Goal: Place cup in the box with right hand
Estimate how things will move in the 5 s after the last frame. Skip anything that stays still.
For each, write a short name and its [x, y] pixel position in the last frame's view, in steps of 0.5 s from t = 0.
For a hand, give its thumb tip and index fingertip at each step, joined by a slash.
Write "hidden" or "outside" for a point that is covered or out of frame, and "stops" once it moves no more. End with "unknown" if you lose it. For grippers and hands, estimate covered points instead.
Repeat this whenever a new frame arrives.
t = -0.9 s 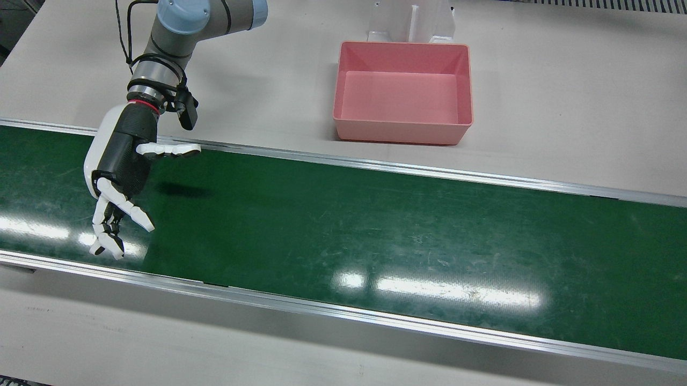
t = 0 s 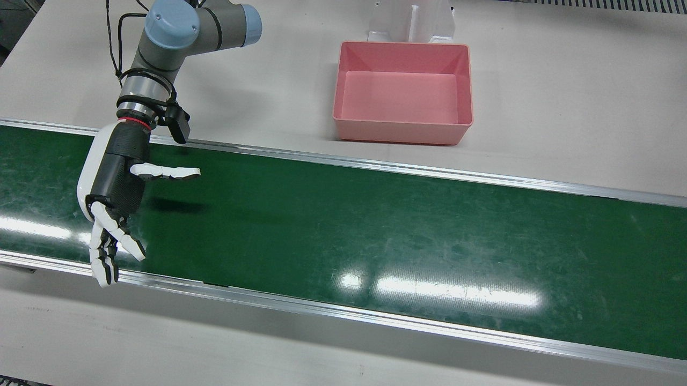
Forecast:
light blue plastic cup: hidden hidden [686, 282] [654, 276] [603, 267] [551, 257] [489, 248] [423, 239] [358, 230] [306, 223] [259, 216]
robot hand: [200, 173]/[143, 257] [215, 171]/[164, 258] [231, 170]/[184, 259] [240, 173]/[196, 260] [243, 177]/[201, 261] [247, 182]/[207, 262] [250, 186]/[210, 264] [252, 189]/[212, 265] [254, 192]/[214, 267] [254, 189]/[216, 264] [254, 184]/[218, 259]

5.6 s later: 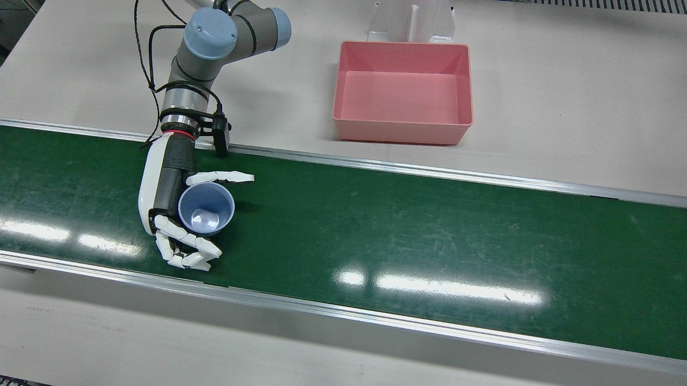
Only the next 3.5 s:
light blue plastic cup: [206, 209] [199, 185] [266, 157] [351, 128] [420, 104] [430, 96] [440, 89] [447, 85]
robot hand: [253, 178]/[220, 254] [244, 147]/[216, 226] [303, 106]/[276, 170] [376, 63]/[351, 107] [412, 33]/[386, 66] [304, 52]/[271, 110] [196, 71]/[156, 154] [128, 84]/[84, 182]

